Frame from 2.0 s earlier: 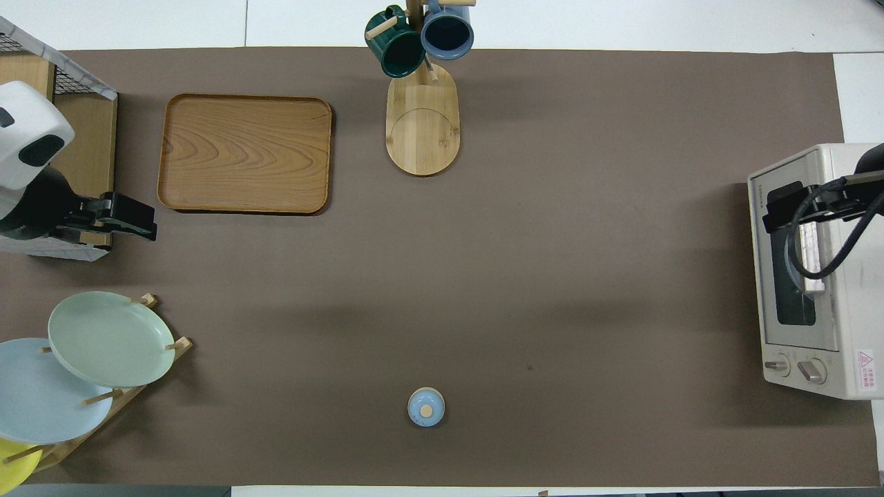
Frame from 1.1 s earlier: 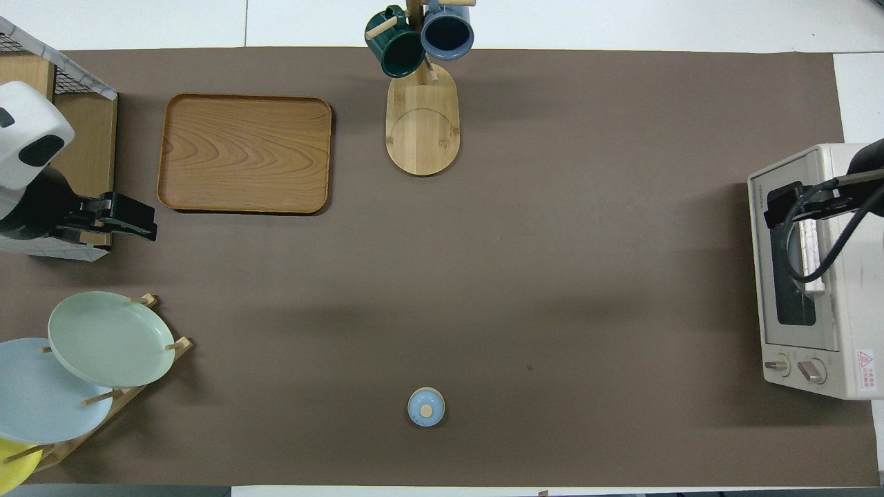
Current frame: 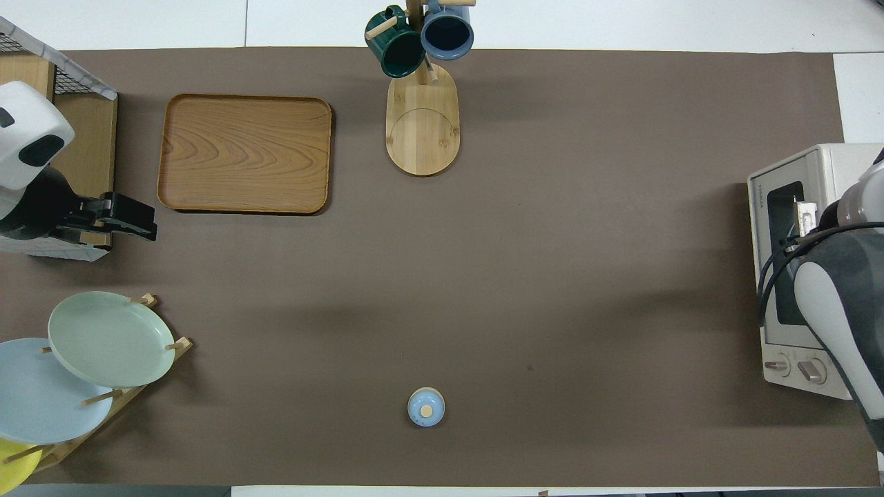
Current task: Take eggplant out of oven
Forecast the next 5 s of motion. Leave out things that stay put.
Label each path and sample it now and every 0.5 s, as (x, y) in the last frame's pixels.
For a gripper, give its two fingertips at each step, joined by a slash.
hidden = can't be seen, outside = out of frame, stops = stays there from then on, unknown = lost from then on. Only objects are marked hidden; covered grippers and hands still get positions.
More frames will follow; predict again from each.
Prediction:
light blue plate: hidden hidden hidden (798, 253) (798, 253) hidden (765, 246) hidden hidden (447, 276) (437, 277)
toaster oven door: (793, 251) (793, 251) (733, 255) (719, 258) stops
robot's right gripper: (812, 251)/(811, 251) (796, 253)/(795, 253) (694, 245)/(694, 245) (669, 249)/(669, 249) (654, 248)/(653, 248) (745, 255)/(704, 260) (721, 268)/(710, 270) (681, 261)/(680, 261) (513, 283)/(512, 283) (401, 286)/(400, 286) (399, 280)/(380, 281)

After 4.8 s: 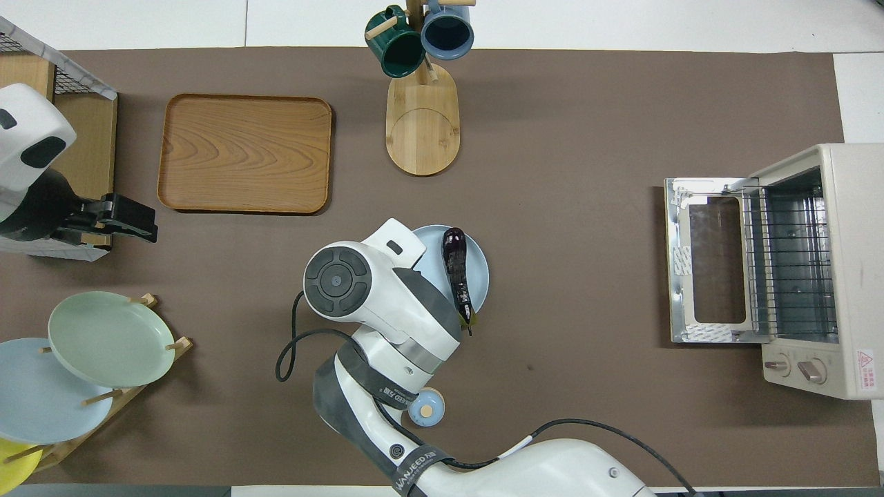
dark purple eggplant: (459, 276) hidden (450, 280) (451, 281) (452, 282) (452, 281) (412, 250) (321, 195) (241, 153) (245, 142) (248, 148)
toaster oven door: (716, 260) (716, 260) (716, 260) (716, 260) (716, 260) (735, 257) (771, 253) (793, 251) stops
robot's left gripper: (148, 232)/(76, 235) (142, 230)/(70, 234) (247, 228)/(179, 236) (418, 251)/(363, 261) (477, 278)/(428, 285) (474, 278)/(433, 284) (445, 262)/(429, 264) (308, 175)/(290, 179) (236, 147)/(221, 151) (251, 145)/(236, 148) (256, 143)/(221, 147)
robot's right gripper: (393, 284)/(388, 285) (449, 255)/(427, 260) (594, 248)/(593, 248) (651, 257)/(650, 257) (664, 261)/(664, 261) (679, 258)/(678, 258) (770, 243)/(769, 244) (818, 254)/(814, 256) (829, 233)/(776, 245) (846, 236)/(775, 248) (841, 236)/(770, 248)

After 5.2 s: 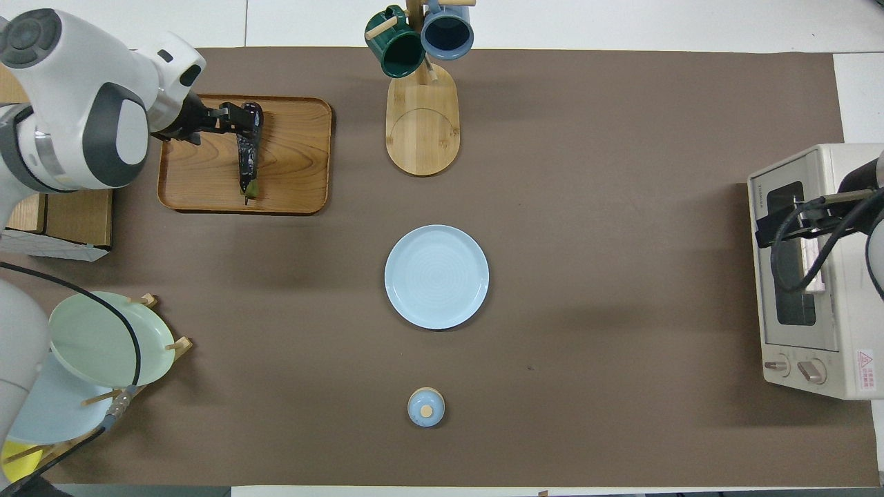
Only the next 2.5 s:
robot's left gripper: (245, 130)/(197, 137) (174, 137)/(111, 145) (144, 201)/(72, 208) (155, 239)/(85, 246) (136, 236)/(60, 243) (130, 235)/(54, 242)

